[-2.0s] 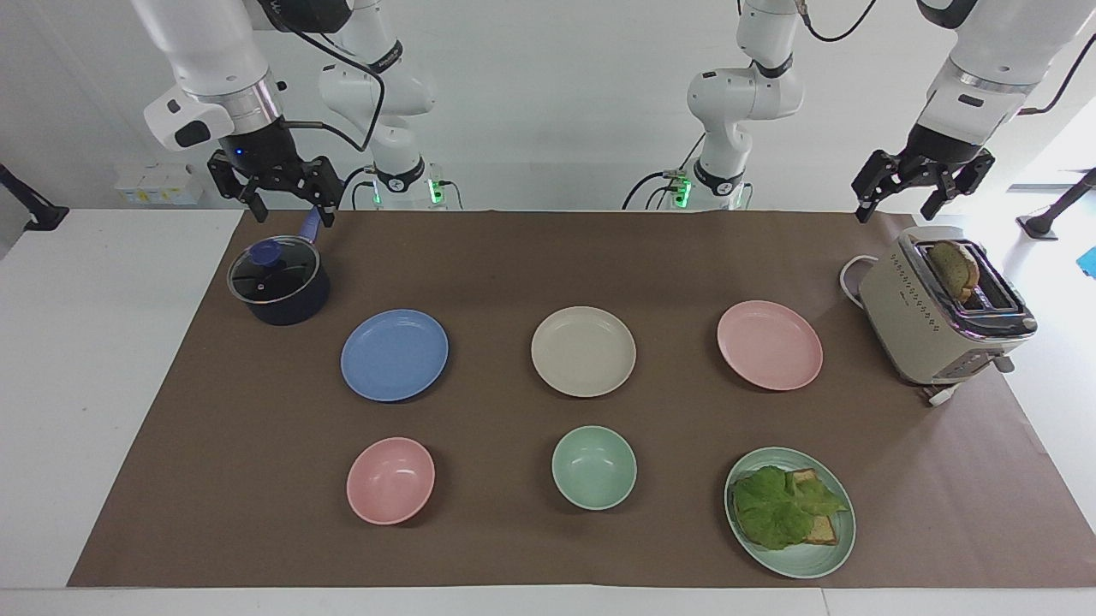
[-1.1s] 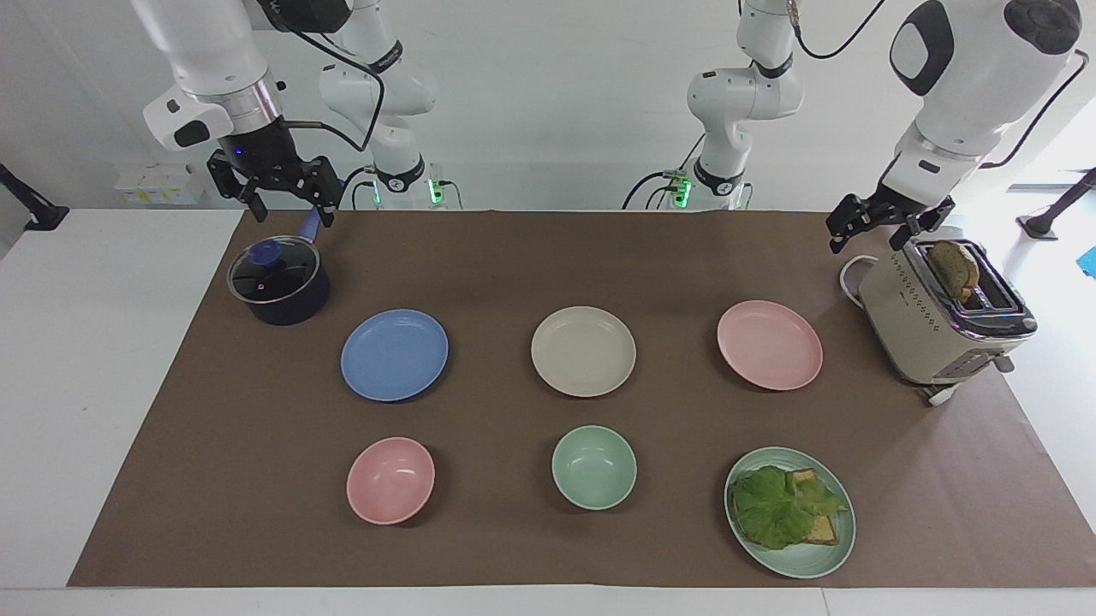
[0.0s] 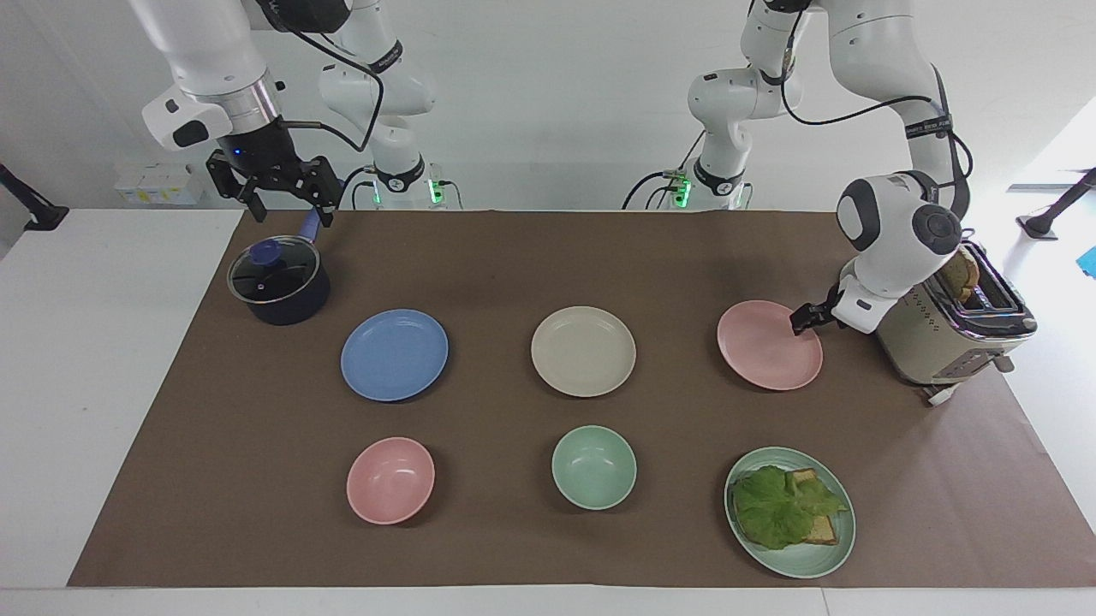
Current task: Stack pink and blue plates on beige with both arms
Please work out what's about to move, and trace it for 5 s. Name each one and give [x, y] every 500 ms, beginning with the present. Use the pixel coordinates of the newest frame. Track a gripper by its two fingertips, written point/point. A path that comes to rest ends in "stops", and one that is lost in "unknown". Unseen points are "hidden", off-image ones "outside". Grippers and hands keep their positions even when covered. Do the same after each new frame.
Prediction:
pink plate: [769, 344] [769, 344] [769, 334] [743, 320] [652, 318] [594, 328] [585, 345] stops
robot's left gripper: [799, 331]/[841, 324] [798, 330]/[821, 325] [812, 319]/[814, 319] [800, 297]/[802, 297] [688, 298]/[690, 298] [635, 318]/[637, 318] [619, 327]/[647, 324] [723, 320]/[771, 316] [821, 265]/[878, 264] [833, 247]/[891, 245] [846, 247]/[903, 244]
robot's right gripper: [264, 217]/[326, 222] [264, 217]/[326, 222] [264, 217]/[326, 222] [264, 217]/[326, 222] [263, 217]/[325, 222] [262, 217]/[324, 222] [262, 217]/[324, 222] [261, 217]/[323, 223] [244, 224]/[306, 230] [253, 255]/[314, 258] [269, 301]/[325, 302]

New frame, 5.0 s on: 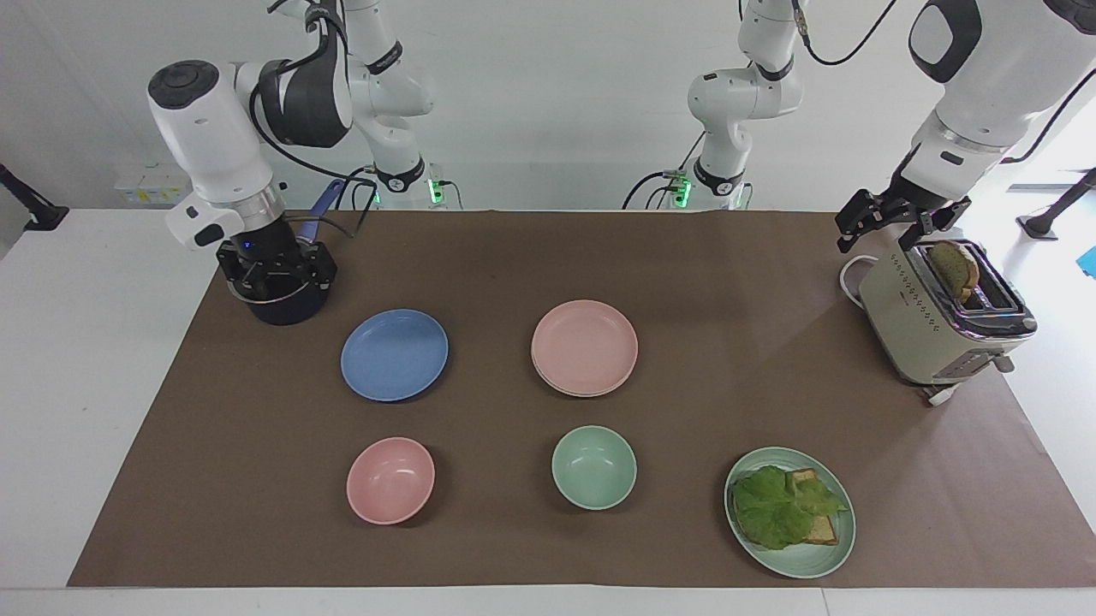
blue plate: [394, 354] [394, 354] [394, 354] [394, 354] [394, 354] [394, 357] [435, 335] [522, 329] [579, 333] [589, 341] [586, 341]
robot's right gripper: [267, 297]/[323, 298] [283, 326]/[335, 327] [306, 352]/[352, 350] [323, 360]/[356, 358] [336, 362]/[350, 361] [339, 357]/[342, 357] [379, 340]/[381, 340] [469, 326]/[471, 326] [530, 328]/[532, 328] stops

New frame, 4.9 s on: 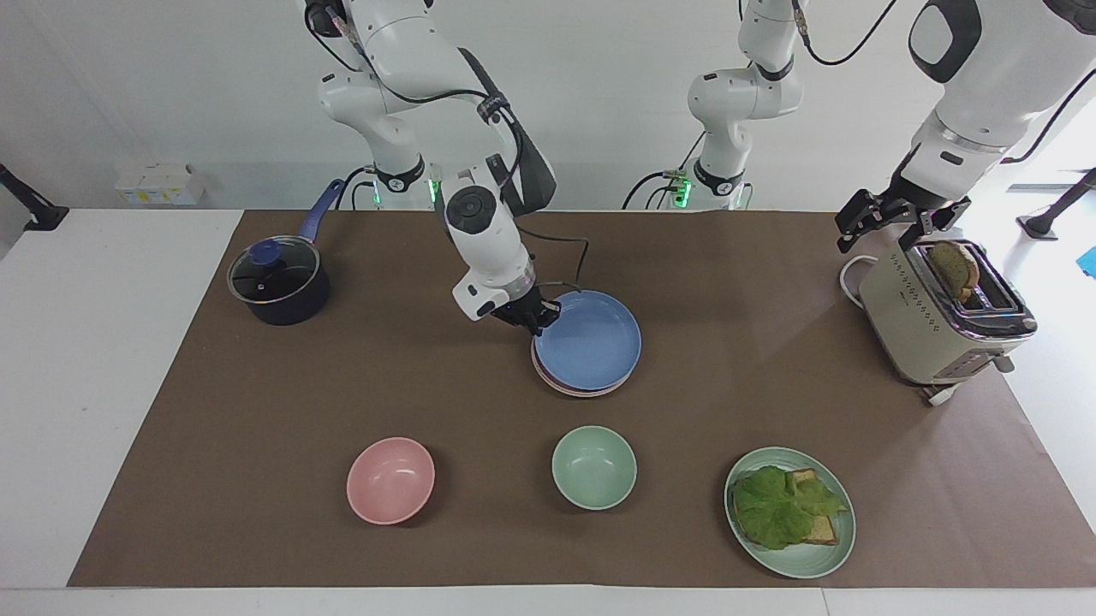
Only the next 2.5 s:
robot's right gripper: [536, 332]/[538, 332] [523, 331]/[551, 332] [411, 298]/[462, 304] [284, 224]/[343, 231] [270, 205]/[333, 213] [271, 207]/[336, 210]

